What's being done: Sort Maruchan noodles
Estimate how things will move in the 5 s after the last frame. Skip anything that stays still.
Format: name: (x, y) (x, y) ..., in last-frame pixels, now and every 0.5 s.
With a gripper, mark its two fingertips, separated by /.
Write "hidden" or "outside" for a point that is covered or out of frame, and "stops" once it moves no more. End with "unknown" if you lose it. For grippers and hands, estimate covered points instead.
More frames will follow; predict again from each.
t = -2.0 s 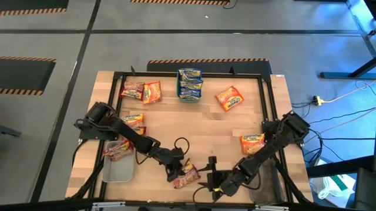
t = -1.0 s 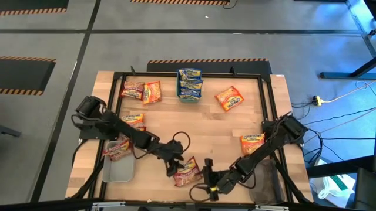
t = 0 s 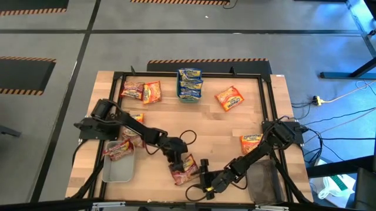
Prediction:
dark red noodle packet: (184, 170) (186, 171) (187, 172) (188, 170) (188, 167) (180, 164) (165, 163) (150, 162) (126, 157) (118, 154) (118, 153)
robot's left gripper: (183, 167)/(184, 172) (186, 170)/(186, 173) (186, 171)/(186, 172) (187, 172)/(187, 172) (186, 167)/(186, 167) (177, 163)/(177, 164) (165, 168)/(165, 169) (148, 164)/(148, 165) (122, 162)/(122, 163) (116, 158)/(116, 159) (121, 155)/(121, 156)
robot's right gripper: (193, 185)/(192, 175) (193, 184)/(192, 174) (197, 187)/(196, 176) (202, 186)/(201, 175) (203, 184)/(202, 173) (202, 180)/(201, 169) (201, 179)/(201, 168) (198, 174)/(199, 164) (198, 173)/(198, 162) stops

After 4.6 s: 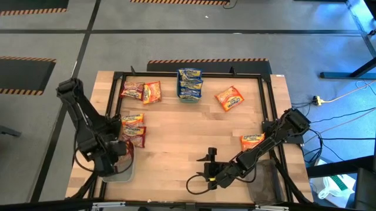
robot's left gripper: (117, 158)/(117, 159) (121, 155)/(121, 156) (120, 151)/(121, 156) (118, 150)/(119, 156) (133, 140)/(134, 146) (139, 134)/(141, 139) (143, 112)/(147, 121) (138, 116)/(142, 123) (137, 121)/(139, 128) (135, 126)/(137, 131) (136, 128)/(137, 129)
robot's right gripper: (197, 172)/(197, 162) (196, 173)/(196, 162) (196, 174)/(196, 164) (196, 175)/(196, 164) (195, 176)/(195, 165) (190, 168)/(191, 155) (188, 164)/(186, 151) (191, 158)/(189, 146) (191, 155)/(188, 143) stops

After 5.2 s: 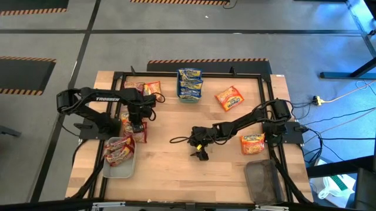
dark red noodle packet: (120, 155) (120, 155) (120, 155) (120, 155) (120, 155) (120, 155) (121, 153) (122, 151) (123, 150) (123, 149) (125, 147)
dark red noodle packet: (136, 132) (143, 127) (154, 128) (154, 140) (137, 155) (121, 160) (120, 160) (122, 159) stops
dark red noodle packet: (119, 145) (119, 145) (119, 145) (119, 145) (119, 145) (119, 145) (120, 143) (122, 142) (122, 142) (123, 141) (124, 139)
light grey plastic container: (119, 158) (119, 158) (119, 158) (119, 158) (119, 158) (119, 158) (121, 157) (122, 155) (122, 155) (123, 154) (125, 152)
robot's left gripper: (137, 128)/(137, 128) (146, 123)/(146, 124) (155, 124)/(155, 124) (153, 137)/(153, 137) (135, 153)/(135, 153) (119, 159)/(119, 159) (115, 156)/(115, 156) (120, 157)/(120, 157) (114, 155)/(114, 155) (120, 158)/(120, 158) (125, 153)/(126, 156)

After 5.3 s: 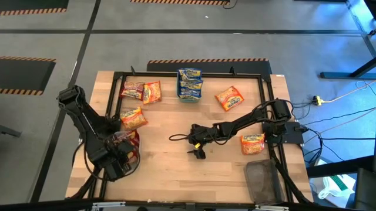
dark red noodle packet: (133, 90) (133, 90) (133, 90) (133, 90) (133, 90) (133, 90) (133, 90) (133, 90) (135, 91) (144, 96) (157, 110)
robot's left gripper: (124, 150)/(127, 156) (128, 148)/(131, 154) (137, 136)/(141, 142) (143, 114)/(146, 119) (138, 93)/(142, 98) (135, 92)/(138, 97) (130, 94)/(132, 99) (132, 92)/(134, 97) (134, 96)/(134, 96) (137, 94)/(138, 94) (155, 119)/(155, 119)

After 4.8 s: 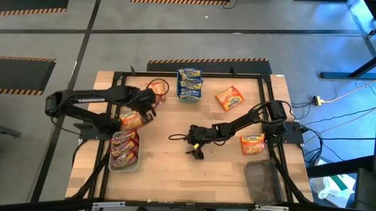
dark red noodle packet: (150, 99) (167, 124) (178, 135) (183, 134) (188, 132) (184, 135) (175, 150) (175, 161) stops
robot's left gripper: (148, 109)/(148, 109) (164, 131)/(164, 131) (176, 140)/(176, 140) (187, 140)/(187, 140) (187, 137)/(188, 138) (181, 135)/(183, 142) (170, 133)/(172, 143) (174, 150)/(173, 162) (174, 157)/(172, 168) (175, 155)/(173, 166) (175, 157)/(174, 163)
robot's right gripper: (186, 153)/(184, 141) (184, 158)/(183, 145) (187, 150)/(194, 138) (187, 143)/(196, 132) (189, 138)/(193, 133) (186, 141)/(189, 138) (179, 156)/(179, 152) (179, 166)/(178, 162) stops

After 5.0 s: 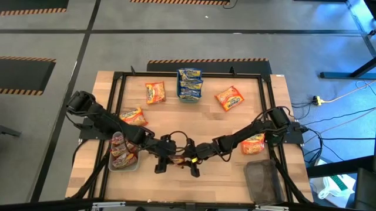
dark red noodle packet: (176, 160) (166, 160) (153, 161) (136, 162) (129, 164) (120, 163) stops
robot's left gripper: (175, 157)/(174, 163) (170, 158)/(170, 162) (155, 160)/(155, 165) (136, 160)/(137, 164) (130, 162)/(130, 166) (124, 157)/(124, 161) (123, 159)/(124, 163) (125, 160)/(126, 164) (124, 158)/(125, 165) (120, 158)/(122, 166) (138, 147)/(140, 154)
robot's right gripper: (177, 164)/(177, 160) (178, 166)/(177, 157) (177, 166)/(176, 156) (176, 166)/(175, 155) (176, 164)/(175, 154) (176, 164)/(175, 154) (176, 164)/(175, 153) (176, 164)/(175, 153) (176, 164)/(175, 154) (176, 164)/(175, 154) (180, 157)/(180, 147)

